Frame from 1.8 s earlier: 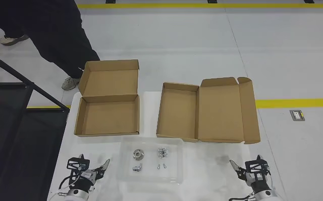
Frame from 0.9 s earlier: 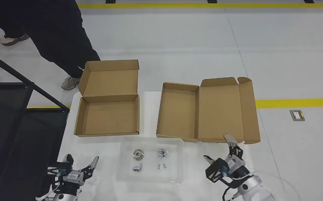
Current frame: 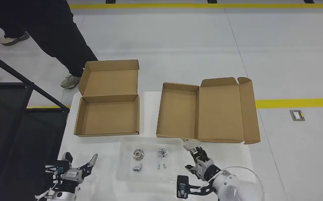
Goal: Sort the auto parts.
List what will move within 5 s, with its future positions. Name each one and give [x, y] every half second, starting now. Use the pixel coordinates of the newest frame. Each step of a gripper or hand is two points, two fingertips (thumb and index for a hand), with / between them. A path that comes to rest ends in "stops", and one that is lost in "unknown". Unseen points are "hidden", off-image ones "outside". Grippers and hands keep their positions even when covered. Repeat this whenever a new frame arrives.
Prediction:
round perforated metal hub: [162, 152] [162, 152] hidden [162, 152] [162, 152] [162, 152] [162, 152] [162, 152] [162, 152] [161, 152] [160, 143]
robot's left gripper: [66, 154]/[98, 155] [55, 156]/[88, 154] stops
robot's right gripper: [186, 168]/[187, 139] [174, 167]/[159, 142] [169, 165]/[150, 143] [162, 167]/[154, 137] [162, 172]/[155, 141] [162, 173]/[157, 142] [161, 170]/[158, 144] [161, 170]/[158, 141] [160, 169]/[158, 142] [160, 163]/[159, 144] [154, 157]/[153, 144]

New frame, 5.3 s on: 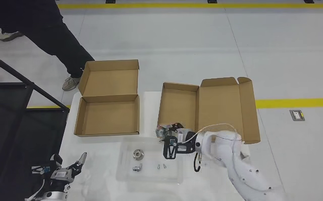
round perforated metal hub: [161, 132] [172, 109] [173, 108] [173, 109] [173, 110] [173, 111] stops
human hand: outside outside outside outside outside outside outside [68, 30]/[65, 35] [39, 14]/[43, 20] [33, 17]/[38, 21] outside
robot's right gripper: [160, 139]/[161, 126] [169, 116]/[172, 103] [170, 114]/[174, 102] [169, 108]/[174, 99] [169, 111]/[174, 102] [169, 114]/[174, 105] [168, 117]/[177, 102] [165, 117]/[176, 96] [155, 117]/[164, 92] [147, 128]/[154, 99] [149, 150]/[152, 118]

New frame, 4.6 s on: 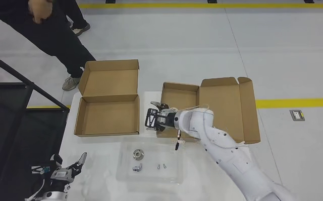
robot's right gripper: [148, 131]/[154, 101] [149, 155]/[152, 122] [148, 158]/[151, 124] [145, 159]/[154, 127] [149, 169]/[163, 140] [148, 170]/[163, 142] [156, 170]/[173, 150] [160, 169]/[171, 158] [161, 170]/[171, 160] [162, 169]/[169, 162] [163, 168]/[167, 164]

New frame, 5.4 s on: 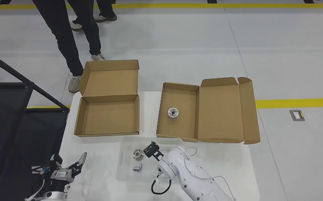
robot's right gripper: [164, 167]/[165, 166] [163, 153]/[163, 153] [172, 126]/[172, 126] [173, 123]/[173, 123] [177, 119]/[177, 119] [181, 123]/[181, 123] [179, 124]/[184, 122] [178, 123]/[184, 120] [171, 127]/[178, 122] [156, 154]/[163, 141] [153, 170]/[166, 140]

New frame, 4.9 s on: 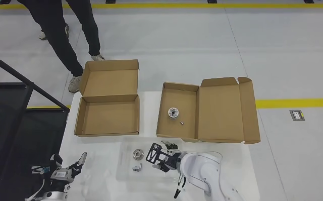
robot's right gripper: [153, 169]/[166, 140] [149, 174]/[162, 144] [142, 175]/[163, 154] [142, 175]/[163, 154] [147, 170]/[169, 162] [151, 168]/[164, 165] [153, 168]/[164, 166] [154, 167]/[162, 166] [155, 164]/[156, 164] [160, 152]/[160, 152] [163, 149]/[163, 148]

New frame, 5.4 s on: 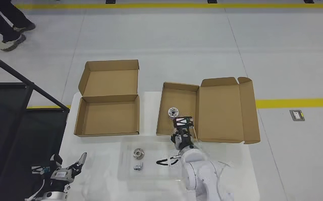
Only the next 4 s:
robot's right gripper: [176, 128]/[176, 128] [182, 116]/[182, 116] [184, 116]/[184, 116] [185, 116]/[185, 116] [184, 118]/[187, 118] [184, 119]/[189, 119] [182, 118]/[188, 118] [167, 126]/[174, 123] [155, 135]/[179, 123]

